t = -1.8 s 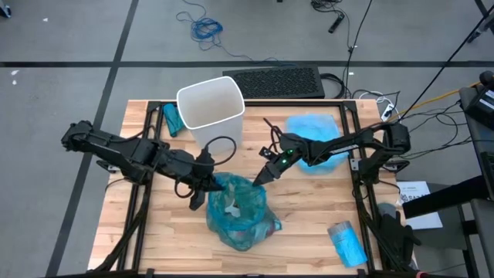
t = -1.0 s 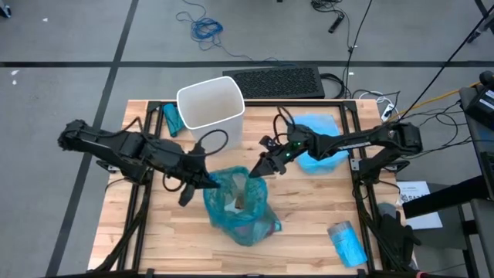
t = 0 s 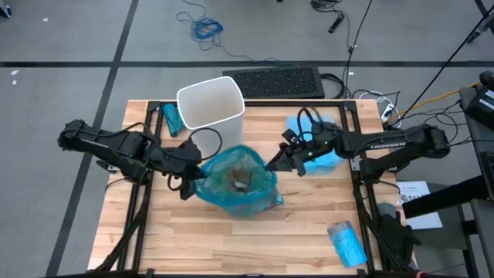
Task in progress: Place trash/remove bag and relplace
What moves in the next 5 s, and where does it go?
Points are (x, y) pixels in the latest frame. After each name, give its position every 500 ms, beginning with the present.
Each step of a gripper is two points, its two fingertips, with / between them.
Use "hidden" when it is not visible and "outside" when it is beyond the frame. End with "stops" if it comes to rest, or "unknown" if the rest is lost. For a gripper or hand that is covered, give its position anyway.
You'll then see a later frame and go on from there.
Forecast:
teal trash bag with trash: (239, 182) (235, 183) (234, 180) (236, 176) (238, 172) (242, 172) (246, 171) (248, 173) (248, 172) stops
robot's left gripper: (207, 176)/(207, 176) (195, 175)/(195, 175) (192, 170)/(192, 170) (191, 176)/(191, 176) (190, 177)/(190, 177) (197, 169)/(197, 169) (215, 146)/(215, 146) (227, 148)/(227, 148) stops
robot's right gripper: (265, 168)/(265, 168) (266, 169)/(266, 169) (265, 158)/(265, 158) (264, 139)/(264, 139) (267, 135)/(267, 135) (275, 142)/(275, 142) (276, 175)/(276, 175) (270, 188)/(270, 188) (273, 186)/(274, 184) (278, 167)/(281, 163) (269, 151)/(272, 147)

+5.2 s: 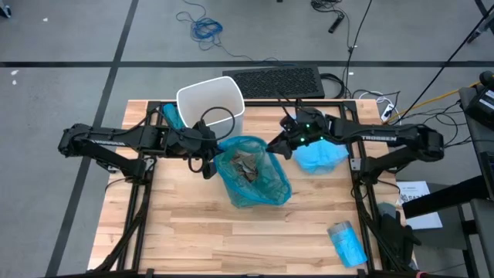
robot's left gripper: (226, 150)/(226, 150) (226, 150)/(226, 150) (227, 142)/(227, 144) (213, 146)/(217, 151) (205, 147)/(210, 151) (223, 178)/(226, 178) (234, 196)/(237, 195) (235, 190)/(238, 188) (233, 191)/(237, 190) (234, 177)/(237, 176) (239, 177)/(239, 177)

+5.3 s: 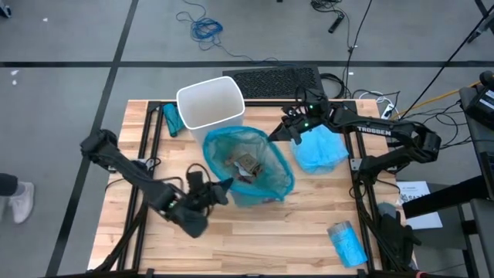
robot's left gripper: (233, 179)/(233, 179) (221, 176)/(221, 176) (217, 179)/(217, 179) (217, 181)/(217, 181) (215, 184)/(215, 184) (215, 182)/(215, 182) (217, 178)/(217, 178) (217, 178)/(217, 178) (217, 177)/(217, 177) (215, 168)/(216, 169) (213, 175)/(217, 176)
robot's right gripper: (267, 139)/(267, 139) (277, 134)/(277, 134) (289, 136)/(289, 136) (292, 142)/(290, 140) (298, 133)/(297, 129) (297, 134)/(296, 131) (292, 135)/(291, 132) (285, 133)/(285, 130) (278, 139)/(277, 137) stops

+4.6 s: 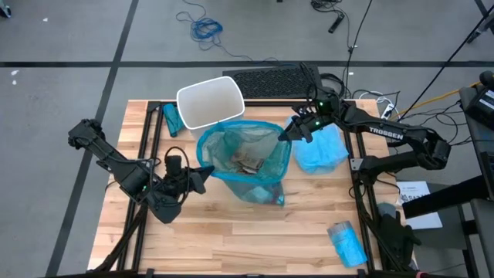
teal trash bag with trash: (247, 161) (247, 162) (247, 163) (247, 163) (248, 162) (249, 162) (249, 164) (244, 163) (247, 153) (244, 160) (238, 168)
robot's left gripper: (214, 167)/(215, 167) (212, 177)/(217, 178) (204, 180)/(208, 180) (214, 182)/(218, 183) (220, 177)/(223, 177) (222, 178)/(222, 178) (208, 172)/(208, 172) (198, 166)/(198, 166) (203, 166)/(203, 166) (207, 162)/(207, 162) (193, 145)/(193, 145)
robot's right gripper: (278, 139)/(278, 139) (278, 139)/(278, 139) (278, 139)/(278, 139) (278, 138)/(278, 138) (278, 138)/(278, 138) (279, 136)/(279, 136) (287, 135)/(287, 135) (283, 133)/(283, 133) (287, 129)/(287, 129) (279, 145)/(279, 145) (287, 149)/(287, 149)

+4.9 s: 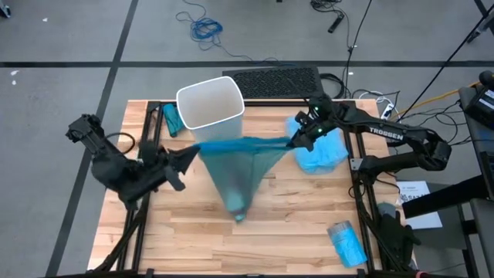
teal trash bag with trash: (239, 168) (235, 168) (254, 168) (266, 168) (264, 167) (261, 166) stops
robot's left gripper: (196, 148)/(196, 148) (196, 147)/(196, 147) (230, 153)/(230, 153) (259, 154)/(259, 154) (272, 158)/(273, 158) (272, 159)/(275, 162) (273, 150)/(276, 152) (274, 163)/(274, 163) (268, 169)/(268, 169) stops
robot's right gripper: (287, 146)/(287, 146) (279, 147)/(279, 147) (278, 149)/(278, 149) (278, 149)/(278, 149) (273, 143)/(273, 143) (269, 144)/(267, 143) (260, 147)/(258, 147) (265, 144)/(263, 144) (276, 146)/(273, 146) (272, 147)/(270, 147) (267, 148)/(264, 148)

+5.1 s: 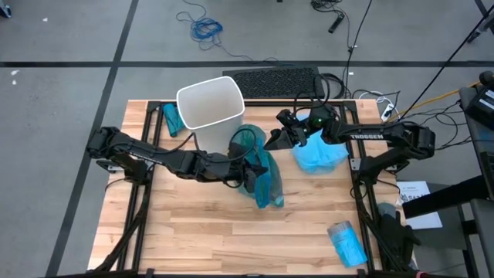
robot's right gripper: (266, 148)/(264, 148) (264, 148)/(262, 148) (263, 147)/(261, 147) (262, 147)/(261, 147) (270, 139)/(270, 139) (274, 140)/(274, 140) (268, 145)/(265, 145) (265, 144)/(263, 144) (259, 148)/(257, 148) (270, 146)/(269, 146) (269, 147)/(269, 147)

